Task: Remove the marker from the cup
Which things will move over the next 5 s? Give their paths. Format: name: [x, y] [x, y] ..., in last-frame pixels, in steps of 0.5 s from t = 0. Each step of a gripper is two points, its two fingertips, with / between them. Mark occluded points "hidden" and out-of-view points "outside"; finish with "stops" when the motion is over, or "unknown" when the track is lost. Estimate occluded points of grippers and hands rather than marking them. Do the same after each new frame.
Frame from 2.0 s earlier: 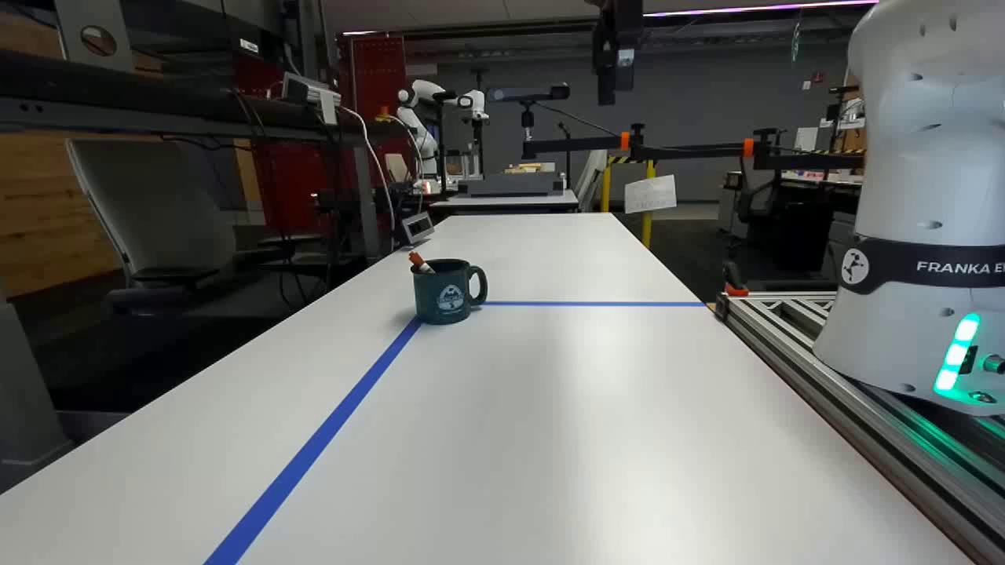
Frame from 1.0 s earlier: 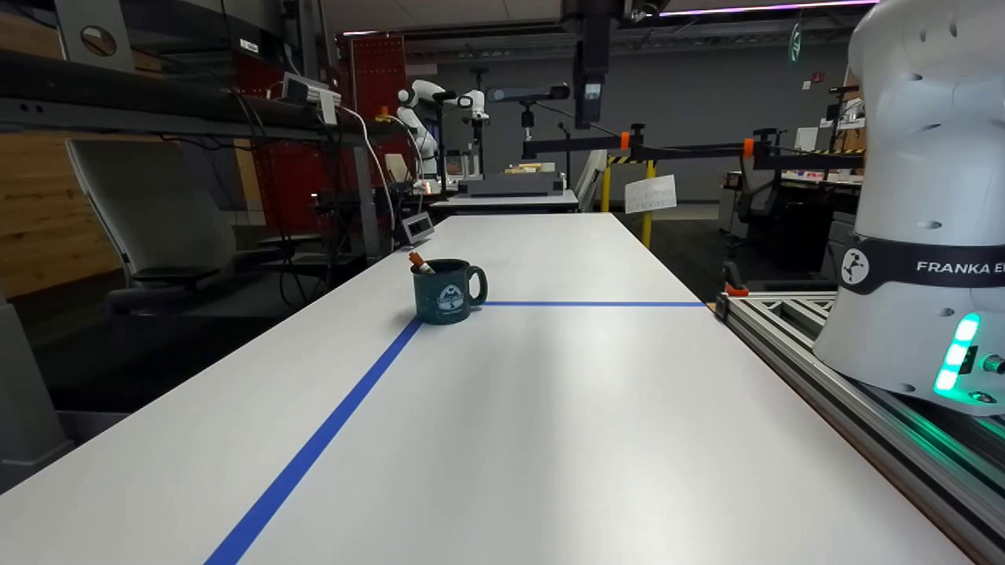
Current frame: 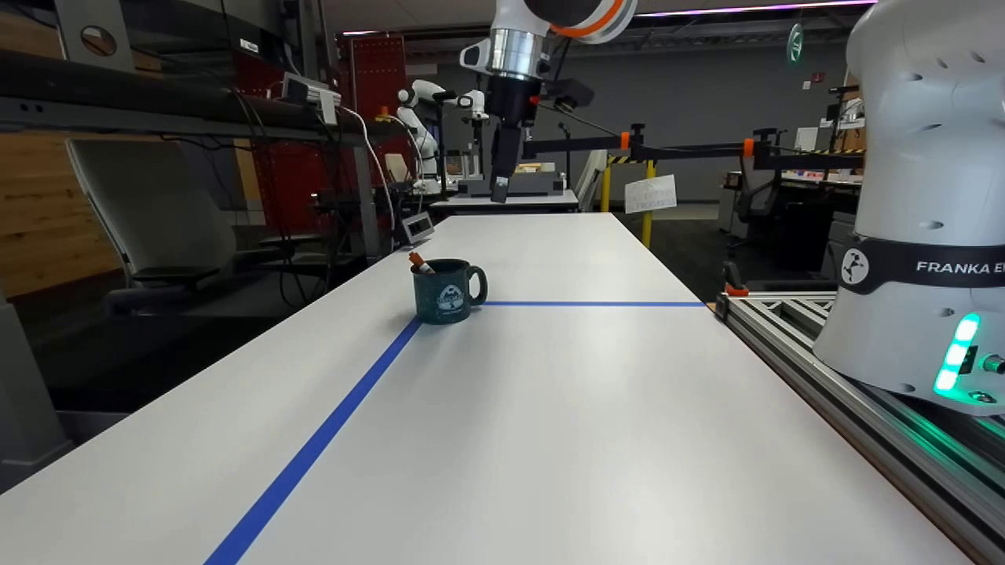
gripper: [494, 192]/[498, 203] [460, 207]/[453, 221] [440, 217]/[428, 231] [441, 224]/[429, 239] [433, 231]/[420, 247] [417, 228]/[409, 243] [430, 245]/[427, 261] [427, 256]/[424, 268] [426, 257]/[424, 268] stops

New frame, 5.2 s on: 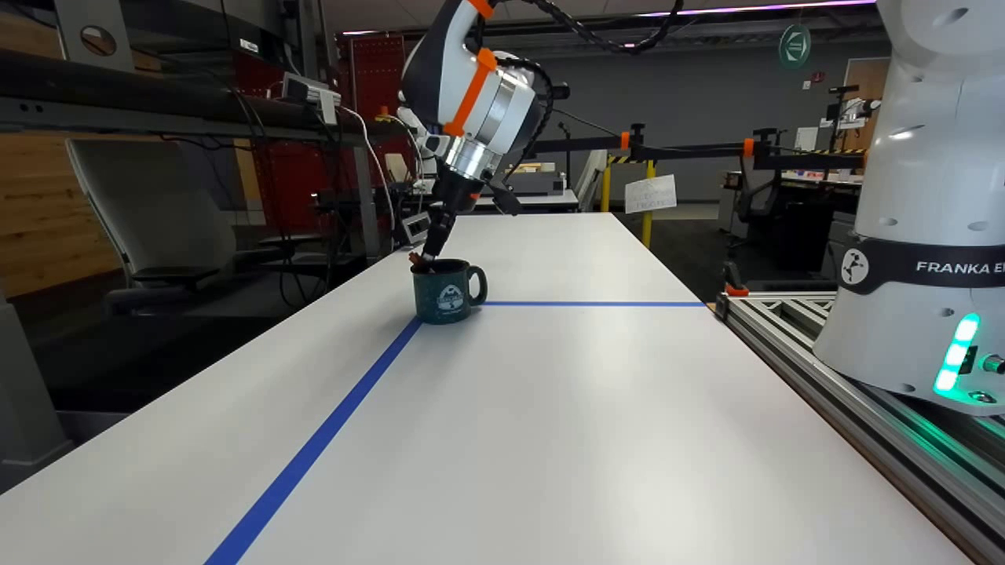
red-capped marker: [437, 281] [434, 279] [433, 279] [425, 267] [411, 245] [414, 253] [434, 290] [456, 325] [461, 337] [454, 335] [443, 328]
gripper: [424, 264]/[423, 272] [422, 266]/[421, 270] [422, 266]/[421, 270] [411, 252]/[411, 256] [400, 232]/[400, 235] [393, 230]/[396, 232] [420, 279]/[425, 282] [443, 324]/[449, 328] [448, 339]/[456, 344] [428, 317]/[456, 334] [448, 283]/[477, 307]

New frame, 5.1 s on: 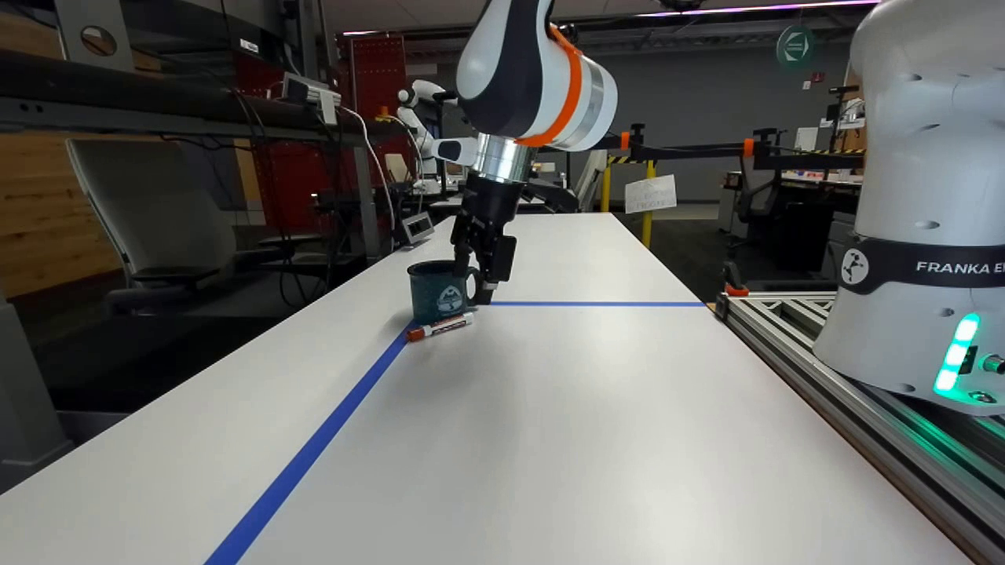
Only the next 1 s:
gripper: [458, 279]/[481, 303] [477, 284]/[481, 309] [474, 284]/[469, 308]

